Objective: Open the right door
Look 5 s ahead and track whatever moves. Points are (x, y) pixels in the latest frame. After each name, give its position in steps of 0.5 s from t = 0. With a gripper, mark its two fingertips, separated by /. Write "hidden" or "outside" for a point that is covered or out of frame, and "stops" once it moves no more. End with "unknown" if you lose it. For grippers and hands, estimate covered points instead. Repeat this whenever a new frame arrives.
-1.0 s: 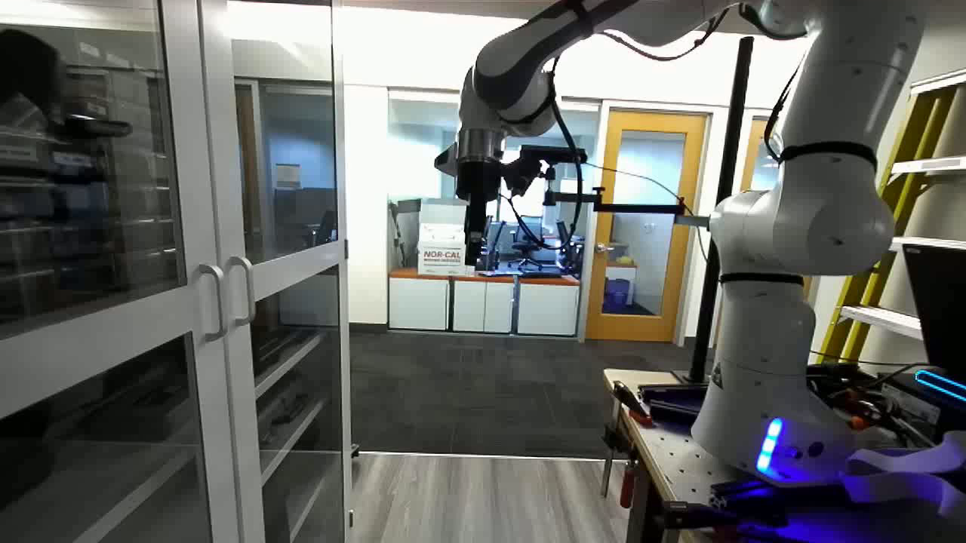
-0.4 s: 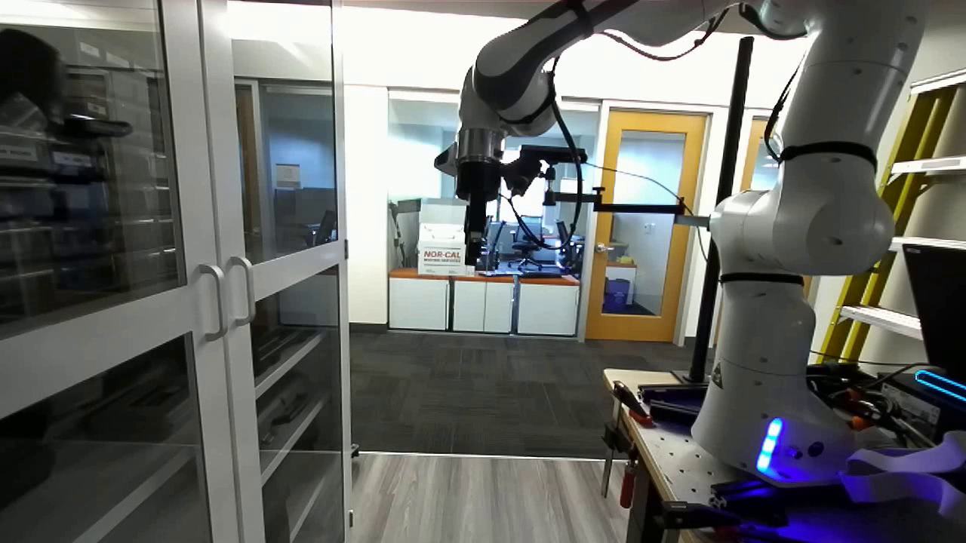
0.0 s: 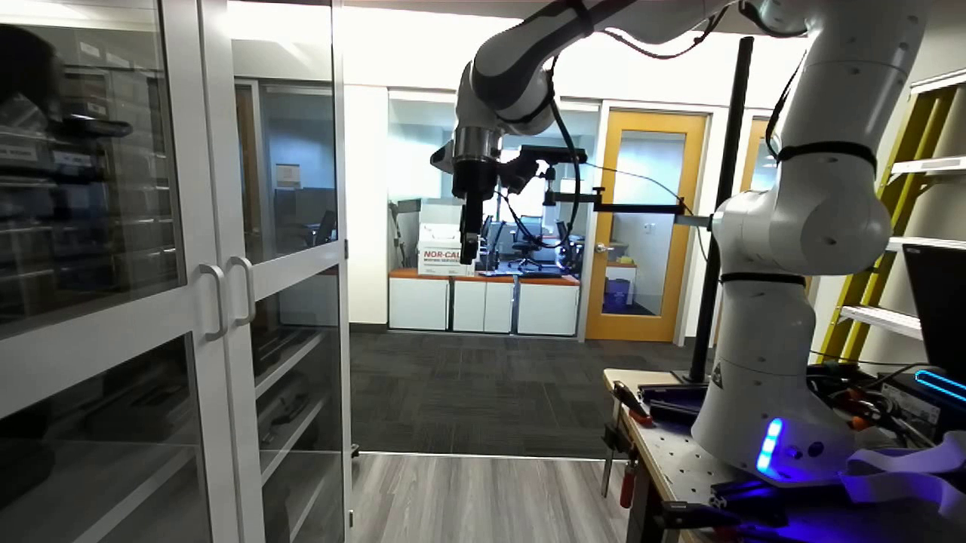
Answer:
gripper: (466, 264)/(470, 259) (437, 256)/(440, 259) (411, 248)/(411, 256) (399, 243)/(399, 253) (399, 244)/(400, 254) (388, 252)/(386, 263) (360, 259)/(354, 271) (320, 262)/(310, 276) (311, 264)/(300, 278) (311, 270)/(299, 285) (295, 270)/(278, 285)

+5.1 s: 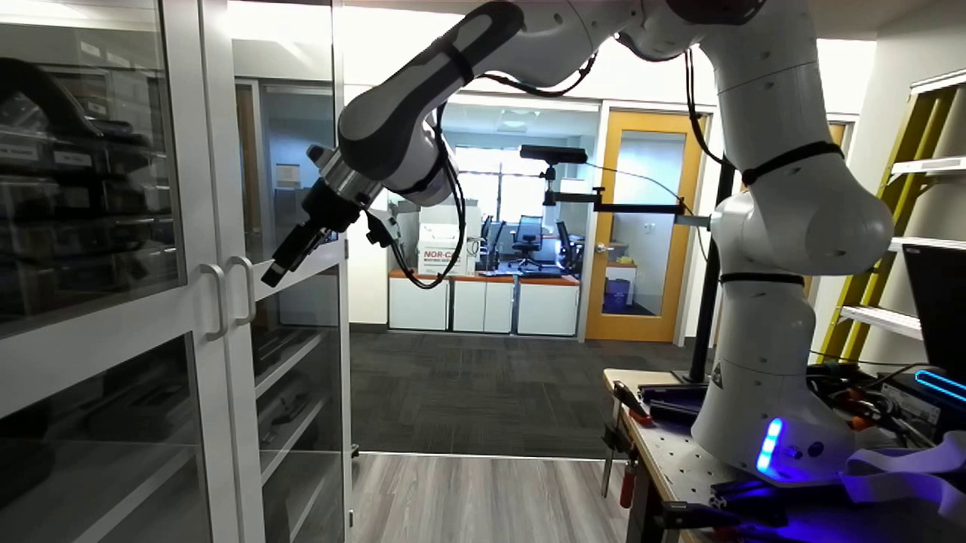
white-framed glass cabinet door: (285, 268) (285, 268) (285, 268) (285, 268) (287, 268) (293, 268) (303, 268) (317, 268) (332, 268) (346, 268) (356, 268)
gripper: (288, 268)/(269, 283) (269, 266)/(248, 281) (259, 274)/(240, 287) (253, 281)/(243, 287) (248, 287)/(244, 289) (267, 287)/(262, 289) (293, 288)/(290, 291) (317, 289)/(316, 291) (347, 289)/(347, 291) (371, 288)/(372, 290) (428, 260)/(430, 265)

